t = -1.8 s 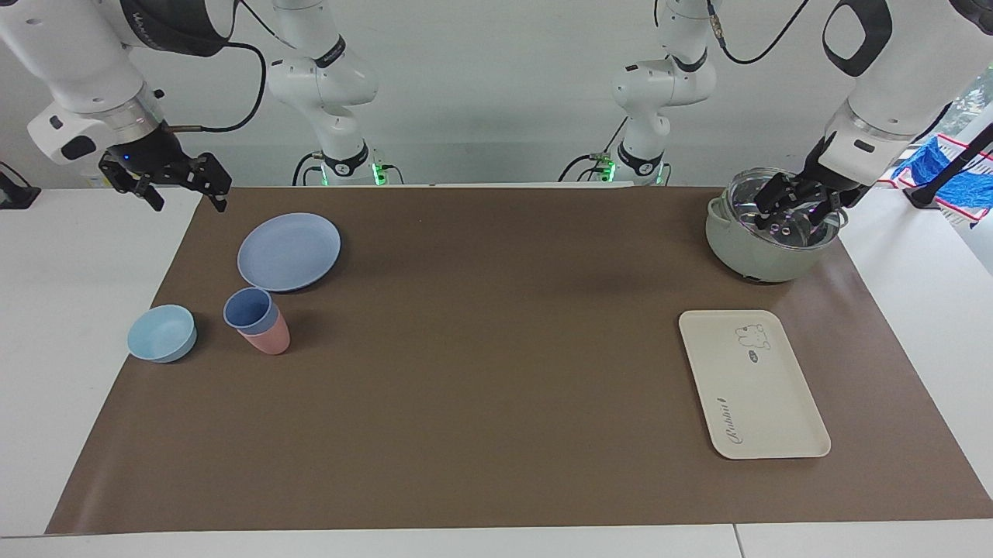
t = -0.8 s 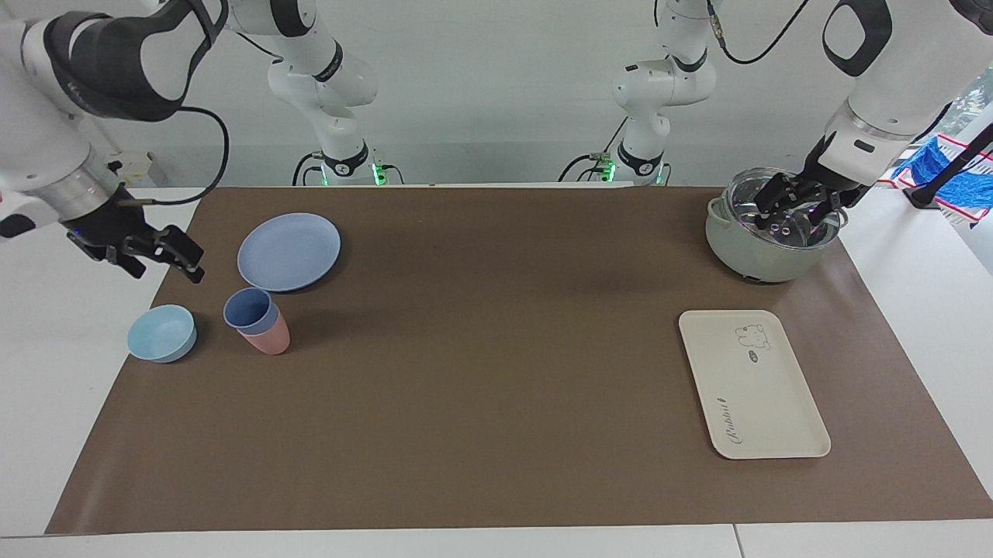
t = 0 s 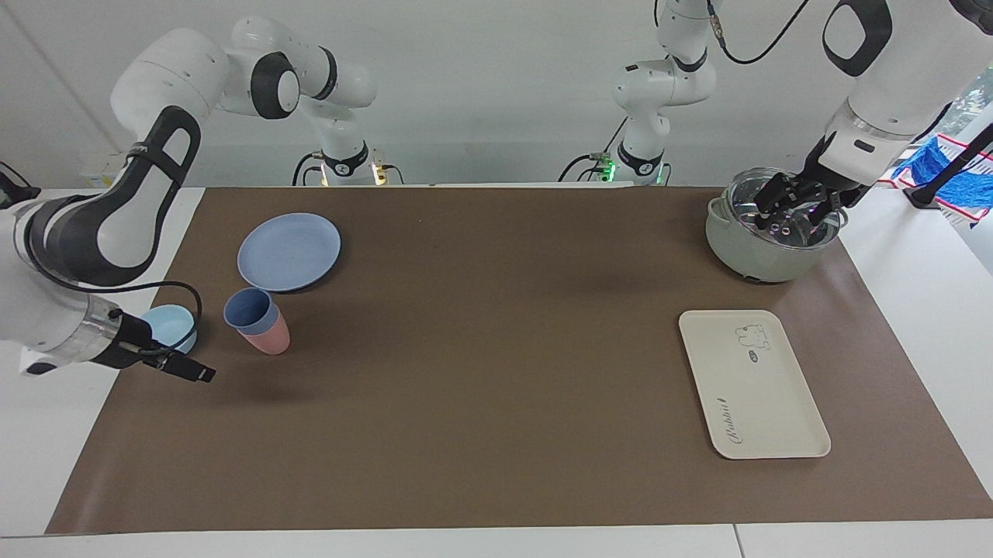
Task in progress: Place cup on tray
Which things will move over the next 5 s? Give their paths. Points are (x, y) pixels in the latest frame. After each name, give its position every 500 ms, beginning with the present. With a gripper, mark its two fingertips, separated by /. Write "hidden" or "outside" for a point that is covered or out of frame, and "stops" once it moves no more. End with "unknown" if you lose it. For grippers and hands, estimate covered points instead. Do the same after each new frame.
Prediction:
blue cup: (254, 316) (254, 316) (254, 316) (254, 316) (254, 316) (258, 313) (263, 310) (281, 301) (335, 288) (456, 280) (546, 267)
pink cup: (262, 329) (262, 329) (262, 329) (262, 329) (262, 329) (265, 325) (270, 323) (291, 315) (345, 304) (458, 296) (544, 282)
robot's left gripper: (763, 224)/(813, 220) (763, 224)/(813, 220) (763, 224)/(813, 220) (763, 224)/(813, 220) (763, 224)/(813, 220) (763, 224)/(813, 220) (763, 224)/(813, 220) (763, 224)/(813, 220) (763, 224)/(813, 220) (758, 225)/(808, 221) (662, 243)/(704, 228)
robot's right gripper: (178, 360)/(212, 376) (195, 357)/(222, 377) (226, 344)/(245, 370) (243, 332)/(261, 361) (255, 322)/(271, 352) (265, 314)/(278, 345) (277, 315)/(286, 340) (284, 309)/(286, 338) (352, 293)/(356, 326) (467, 284)/(468, 320) (549, 273)/(548, 308)

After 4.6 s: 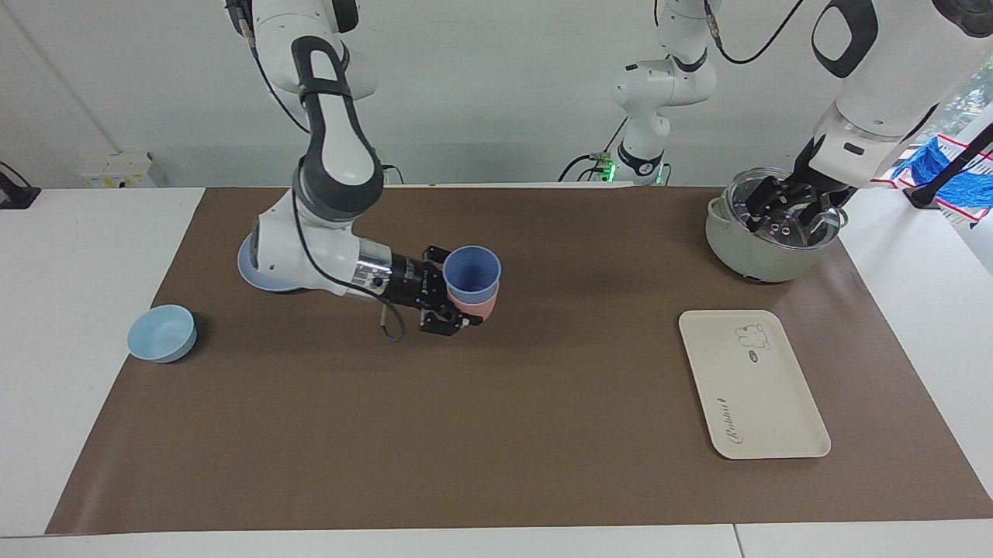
blue cup: (472, 279) (556, 265) (558, 265) (559, 265) (559, 265) (561, 262) (577, 246) (630, 243) (708, 289) (766, 336) (754, 346)
pink cup: (473, 295) (552, 281) (554, 281) (554, 281) (554, 281) (554, 280) (555, 279) (531, 285) (425, 303) (321, 316) (287, 326)
robot's left gripper: (753, 228)/(802, 222) (652, 243)/(693, 227) (613, 248)/(645, 233) (564, 260)/(597, 246) (567, 262)/(589, 253) (576, 261)/(581, 259) (583, 251)/(585, 250) (656, 226)/(657, 225) (760, 276)/(762, 275) (786, 331)/(788, 330) (773, 341)/(775, 340)
robot's right gripper: (482, 283)/(483, 319) (556, 271)/(554, 306) (559, 272)/(557, 307) (559, 272)/(557, 307) (559, 272)/(557, 307) (559, 272)/(556, 307) (557, 274)/(555, 309) (553, 276)/(550, 311) (460, 306)/(455, 342) (335, 309)/(333, 341) (302, 319)/(303, 350)

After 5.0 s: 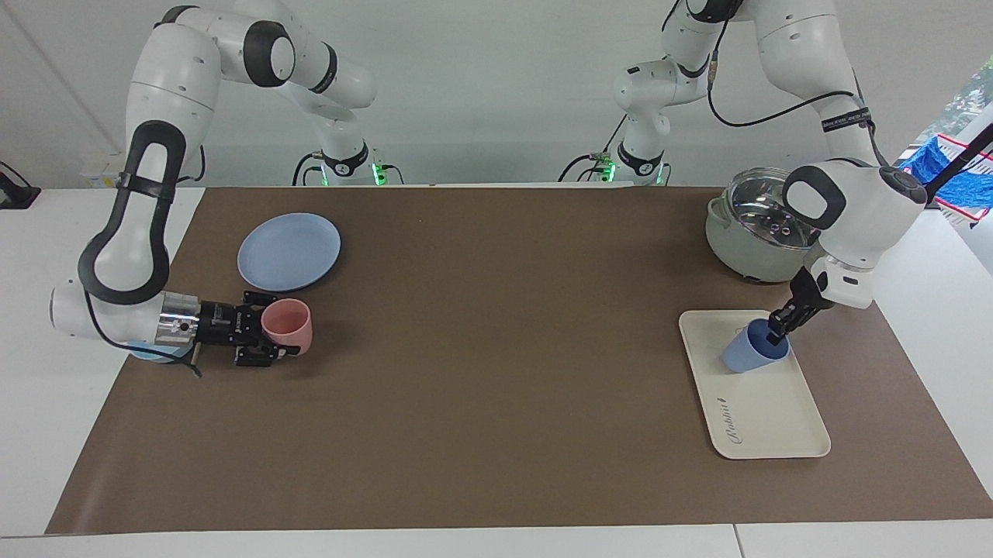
robot's left gripper: (773, 341)/(775, 340) (778, 346)/(780, 345) (773, 348)/(777, 346) (767, 330)/(802, 322) (742, 273)/(791, 271) (755, 236)/(808, 235) (754, 243)/(807, 241) (769, 234)/(823, 233) stops
robot's right gripper: (303, 318)/(303, 349) (303, 330)/(304, 362) (301, 330)/(302, 362) (296, 327)/(298, 363) (282, 326)/(283, 362) (252, 319)/(254, 354) (216, 297)/(234, 322) (217, 254)/(259, 268) (212, 205)/(266, 210) (194, 187)/(252, 185) (196, 203)/(253, 201)

